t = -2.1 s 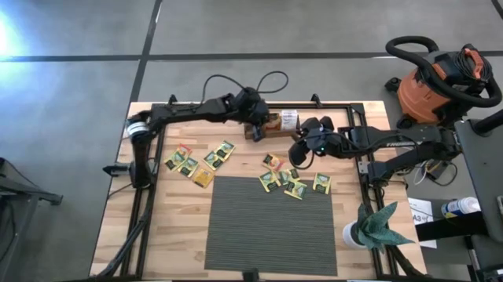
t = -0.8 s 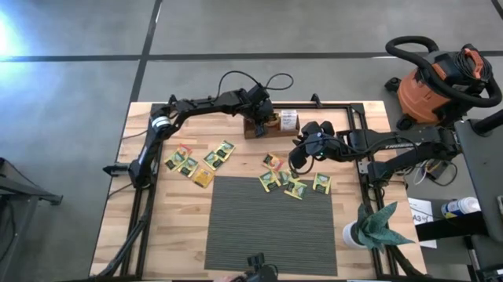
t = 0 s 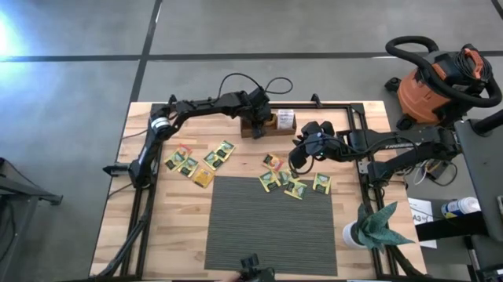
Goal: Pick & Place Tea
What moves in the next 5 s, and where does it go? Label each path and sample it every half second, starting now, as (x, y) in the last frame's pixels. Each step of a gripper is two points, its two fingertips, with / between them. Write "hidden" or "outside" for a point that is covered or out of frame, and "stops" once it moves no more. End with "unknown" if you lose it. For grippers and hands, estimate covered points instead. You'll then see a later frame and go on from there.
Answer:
red and yellow tea bag: (273, 163) (273, 163) (273, 163) (273, 163) (273, 163) (273, 163) (273, 163) (272, 162) (272, 162) (268, 148) (265, 132)
robot's left gripper: (260, 120)/(262, 124) (251, 112)/(252, 116) (227, 147)/(228, 151) (202, 171)/(204, 174) (202, 176)/(204, 179) (240, 165)/(242, 168) (263, 163)/(264, 167) (266, 163)/(267, 166) (266, 162)/(268, 165) (256, 142)/(258, 146) (247, 126)/(248, 127)
robot's right gripper: (293, 141)/(297, 138) (294, 141)/(297, 138) (287, 157)/(290, 153) (269, 175)/(271, 172) (274, 173)/(277, 171) (284, 171)/(288, 170) (285, 163)/(289, 161) (279, 164)/(285, 162) (273, 166)/(277, 164) (273, 157)/(273, 157) (272, 126)/(272, 126)

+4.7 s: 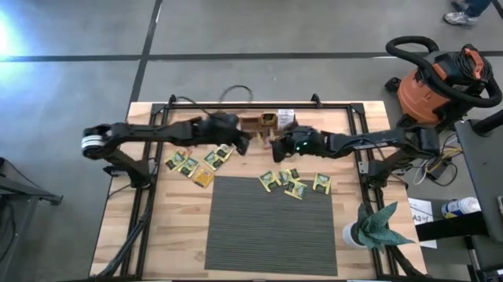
red and yellow tea bag: (266, 139) (265, 127) (262, 123) (260, 124) (261, 124) (263, 125) (261, 136) (263, 139) (264, 140) (265, 142) (267, 132)
robot's left gripper: (249, 135)/(252, 137) (251, 127)/(251, 127) (256, 131)/(257, 132) (257, 125)/(258, 126) (258, 128)/(258, 128) (258, 129)/(258, 129) (257, 140)/(257, 140) (260, 143)/(260, 143) (259, 145)/(259, 145) (259, 145)/(259, 145) (252, 139)/(253, 143)
robot's right gripper: (270, 142)/(270, 142) (271, 126)/(271, 126) (265, 125)/(265, 125) (264, 126)/(264, 126) (264, 126)/(264, 126) (264, 130)/(266, 129) (273, 137)/(277, 128) (267, 139)/(268, 130) (264, 142)/(265, 136) (267, 141)/(267, 141) (269, 130)/(269, 130)

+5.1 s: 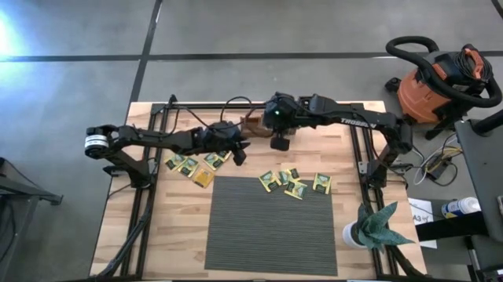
red and yellow tea bag: (182, 153) hidden hidden hidden hidden hidden hidden (182, 153) (198, 149) (208, 146) (213, 142)
robot's left gripper: (247, 139)/(250, 144) (238, 149)/(241, 153) (222, 146)/(224, 150) (220, 146)/(222, 149) (219, 146)/(222, 149) (191, 154)/(196, 157) (179, 148)/(185, 150) (186, 148)/(191, 150) (212, 138)/(217, 138) (196, 146)/(201, 146) (202, 148)/(207, 148)
robot's right gripper: (270, 125)/(270, 125) (270, 122)/(270, 122) (267, 121)/(267, 121) (269, 123)/(269, 121) (270, 115)/(271, 109) (265, 143)/(266, 138) (257, 153)/(258, 148) (256, 159)/(257, 154) (253, 157)/(255, 153) (241, 150)/(243, 146) (239, 153)/(241, 149)

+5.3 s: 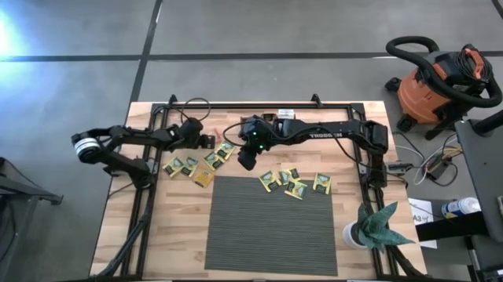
red and yellow tea bag: (216, 139) (218, 147) (221, 158) (227, 169) (228, 169) (233, 170) (239, 170) (243, 172) (246, 174) stops
green and yellow tea bag: (214, 160) (213, 163) (213, 170) (213, 179) stops
robot's left gripper: (204, 141)/(209, 142) (202, 147)/(205, 151) (215, 155)/(215, 160) (224, 163)/(224, 169) (217, 160)/(221, 164) (217, 165)/(222, 167) (232, 163)/(236, 165) (240, 164)/(243, 167) (245, 163)/(249, 166) (248, 160)/(252, 163) (237, 174)/(240, 177)
robot's right gripper: (239, 154)/(241, 151) (239, 153)/(241, 150) (239, 152)/(241, 148) (240, 155)/(243, 153) (244, 170)/(248, 168) (244, 171)/(247, 169) (248, 171)/(251, 169) (252, 172)/(255, 171) (254, 172)/(257, 171) (253, 168)/(256, 167) (253, 165)/(257, 164)

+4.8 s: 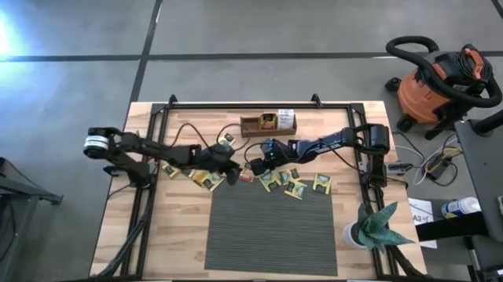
red and yellow tea bag: (246, 174) (249, 172) (252, 162) (255, 153) (267, 121) stops
robot's left gripper: (240, 166)/(243, 169) (245, 177)/(248, 180) (246, 178)/(249, 181) (242, 161)/(246, 164) (237, 141)/(241, 144) (237, 141)/(241, 143) (236, 139)/(241, 142) (236, 139)/(241, 142) (232, 153)/(235, 157) (217, 168)/(221, 172) (196, 173)/(200, 177)
robot's right gripper: (253, 168)/(256, 166) (253, 164)/(257, 163) (255, 167)/(258, 166) (256, 153)/(256, 153) (265, 117)/(265, 117) (268, 117)/(268, 117) (270, 122)/(270, 122) (271, 124)/(271, 122) (273, 120)/(274, 114) (274, 141)/(275, 135) (277, 162)/(277, 158)

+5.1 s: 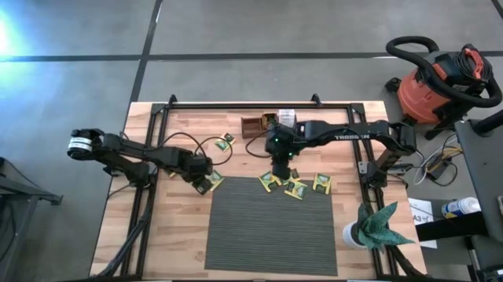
yellow tea bag: hidden hidden (218, 170) (220, 166) (224, 163) (226, 163) stops
green and yellow tea bag: (213, 180) (219, 179) (225, 178) stops
robot's left gripper: (197, 178)/(201, 182) (213, 174)/(217, 176) (218, 165)/(222, 168) (208, 157)/(213, 160) (223, 157)/(227, 158) (211, 163)/(216, 164) (211, 163)/(216, 165) (215, 158)/(219, 159) (217, 157)/(221, 158) (221, 162)/(225, 162) (221, 162)/(226, 163)
robot's right gripper: (272, 164)/(272, 160) (259, 162)/(260, 158) (257, 168)/(259, 165) (255, 166)/(256, 163) (250, 170)/(252, 167) (238, 169)/(240, 168) stops

